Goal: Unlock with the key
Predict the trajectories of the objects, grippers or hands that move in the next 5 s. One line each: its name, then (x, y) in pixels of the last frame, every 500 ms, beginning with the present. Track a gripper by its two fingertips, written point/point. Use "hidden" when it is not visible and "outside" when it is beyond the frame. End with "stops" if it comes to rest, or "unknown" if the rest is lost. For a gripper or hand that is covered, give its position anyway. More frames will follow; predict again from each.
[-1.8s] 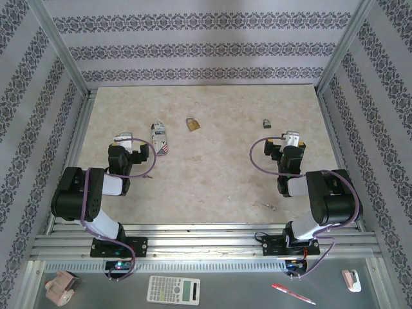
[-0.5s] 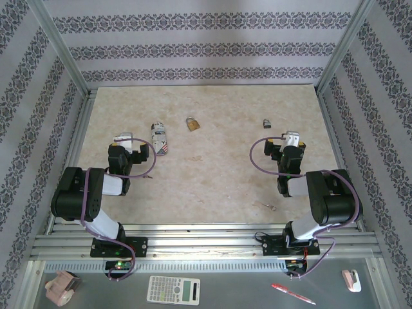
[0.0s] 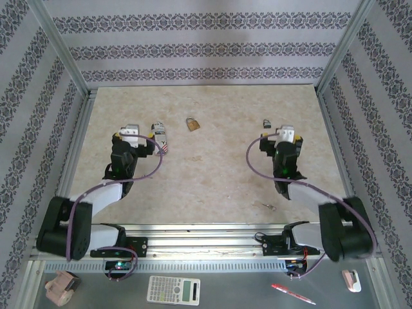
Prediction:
small silver key with ring: (270, 207) (270, 207) (270, 207) (270, 207) (270, 207) hidden hidden hidden hidden (245, 191) (245, 191)
robot's left gripper: (125, 133)/(148, 134) (150, 131)/(171, 136) (148, 140)/(168, 145) (145, 143)/(165, 148) (141, 144)/(161, 149) (136, 145)/(157, 149) (132, 146)/(153, 149) (128, 147)/(150, 149) (127, 147)/(150, 149) (129, 147)/(151, 149) (132, 148)/(154, 150)
robot's right gripper: (269, 134)/(292, 136) (272, 156)/(292, 165) (266, 191)/(279, 201) (270, 203)/(278, 210) (271, 204)/(278, 212) (268, 205)/(276, 212) (270, 207)/(278, 215) (265, 205)/(274, 213) (255, 200)/(264, 207) (242, 187)/(252, 196) (243, 186)/(252, 195)

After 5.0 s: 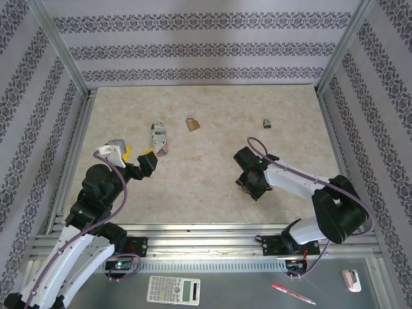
small silver key with ring: (245, 191) hidden (245, 191) hidden hidden hidden hidden (227, 144) (226, 145) stops
robot's left gripper: (132, 148)/(154, 150) (132, 148)/(154, 150) (133, 148)/(155, 150) (148, 145)/(167, 150) (186, 154)/(198, 163) (198, 148)/(206, 150) (208, 148)/(213, 155) (224, 142)/(229, 157) (228, 144)/(230, 155) (228, 143)/(230, 150) (227, 145)/(229, 152)
robot's right gripper: (243, 186)/(252, 195) (242, 189)/(249, 196) (246, 190)/(248, 192) (250, 185)/(252, 186) (249, 171)/(249, 171) (246, 160)/(246, 160) (235, 140)/(235, 140) (229, 144)/(230, 145) (228, 146)/(228, 146) stops

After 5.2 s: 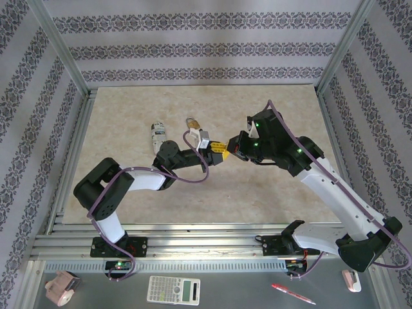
small silver key with ring: (225, 147) (221, 144) (218, 140) (215, 146) (212, 157) (209, 167) stops
robot's left gripper: (228, 148)/(229, 150) (228, 150)/(228, 150) (220, 141)/(220, 141) (217, 147)/(217, 147) (217, 160)/(217, 160) (204, 172)/(204, 172) (203, 173)/(203, 173) (203, 174)/(203, 175) (203, 175)/(203, 176) (204, 176)/(204, 176) (202, 164)/(203, 170)
robot's right gripper: (227, 148)/(227, 148) (227, 149)/(227, 149) (223, 144)/(233, 152) (222, 145)/(231, 152) (224, 153)/(233, 151) (211, 165)/(217, 156) (207, 170)/(211, 162) (207, 170)/(209, 164) (207, 170)/(207, 169) (208, 171)/(208, 170) (210, 165)/(210, 165)

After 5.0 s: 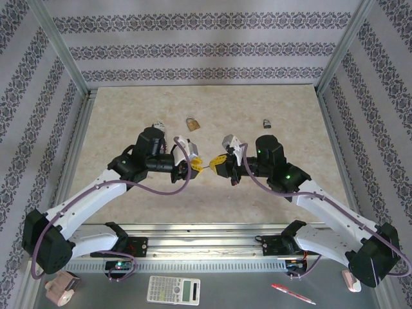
small silver key with ring: (208, 167) (213, 153) (212, 149) (211, 149) (210, 149) (210, 150) (209, 152) (209, 155) (207, 156) (205, 159) (204, 160)
robot's left gripper: (202, 163)/(203, 170) (200, 141)/(204, 152) (207, 139)/(208, 148) (209, 143)/(209, 149) (210, 144)/(209, 146) (209, 145)/(209, 146) (208, 147)/(208, 147) (207, 149)/(207, 150) (205, 151)/(205, 151) (203, 156)/(203, 156) (203, 156)/(203, 156)
robot's right gripper: (210, 165)/(210, 165) (216, 152)/(216, 152) (214, 147)/(214, 147) (212, 147)/(212, 147) (210, 147)/(210, 147) (210, 147)/(210, 147) (210, 148)/(210, 148) (214, 147)/(219, 144) (212, 162)/(215, 155) (208, 167)/(211, 159) (203, 165)/(205, 156)

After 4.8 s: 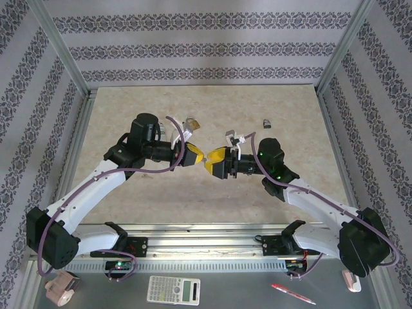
small silver key with ring: (204, 160) (204, 160) (204, 160) (204, 160) hidden hidden (243, 149) hidden hidden hidden hidden
robot's left gripper: (203, 156)/(203, 156) (203, 157)/(203, 157) (203, 157)/(203, 157) (204, 158)/(204, 158) (204, 157)/(204, 157) (196, 135)/(208, 148) (187, 123)/(202, 138) (176, 137)/(191, 152) (173, 140)/(189, 153) (171, 140)/(187, 153) (170, 141)/(186, 154)
robot's right gripper: (205, 165)/(207, 157) (202, 166)/(204, 158) (202, 165)/(203, 159) (202, 163)/(203, 159) (204, 161)/(204, 161) (218, 161)/(219, 161) (259, 142)/(260, 142) (277, 120)/(277, 120) (275, 119)/(275, 119) (274, 121)/(274, 121) (267, 120)/(267, 120)

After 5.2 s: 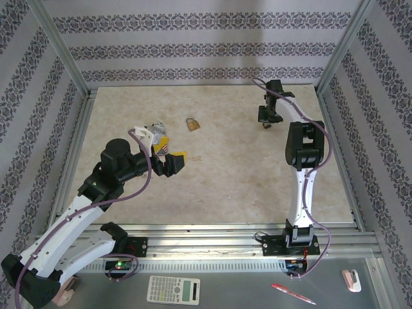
small silver key with ring: hidden hidden hidden hidden (236, 141) (240, 154) (244, 168) (246, 174) (245, 175) stops
small black padlock: (267, 124) (260, 127) (244, 135) (220, 154) (213, 159) (213, 160) stops
robot's left gripper: (169, 140)/(186, 154) (168, 142)/(185, 156) (167, 145)/(184, 159) (165, 149)/(183, 158) (171, 160)/(191, 160) (197, 164)/(216, 160) (204, 166)/(223, 162) (201, 166)/(219, 162) (204, 162)/(219, 158) (204, 163)/(217, 160) (205, 163)/(215, 161)
robot's right gripper: (267, 120)/(268, 120) (268, 123)/(268, 123) (250, 132)/(251, 132) (224, 155)/(225, 155) (230, 145)/(231, 145) (242, 160)/(242, 160) (246, 171)/(246, 171) (247, 176)/(247, 176) (246, 179)/(246, 179) stops

